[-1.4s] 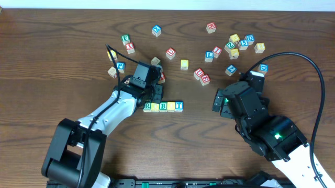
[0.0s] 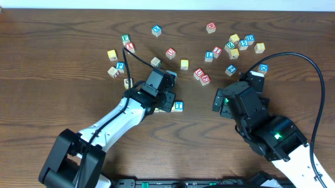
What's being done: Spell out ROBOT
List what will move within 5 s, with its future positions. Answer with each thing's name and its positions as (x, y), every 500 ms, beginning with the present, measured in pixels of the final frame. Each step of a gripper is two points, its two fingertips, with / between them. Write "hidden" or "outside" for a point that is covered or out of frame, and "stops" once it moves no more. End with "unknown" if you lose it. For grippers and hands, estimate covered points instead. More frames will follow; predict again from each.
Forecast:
robot's left gripper: (169, 97)/(169, 97) (160, 88)/(172, 93) (137, 90)/(164, 100) (136, 90)/(163, 100) (129, 106)/(156, 116) (105, 111)/(132, 112) (78, 93)/(107, 94) (73, 102)/(101, 99) (80, 109)/(106, 105) (80, 109)/(106, 105) (87, 108)/(114, 106)

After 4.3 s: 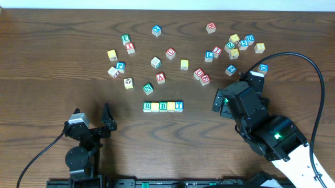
robot's left gripper: (80, 110)/(106, 105) (88, 108)/(114, 106) stops
robot's right gripper: (220, 92)/(250, 98) (220, 92)/(250, 98) (220, 92)/(250, 98) (220, 92)/(250, 98) (229, 64)/(259, 63) (244, 98)/(275, 93) (240, 103)/(269, 100) (237, 107)/(265, 106) stops

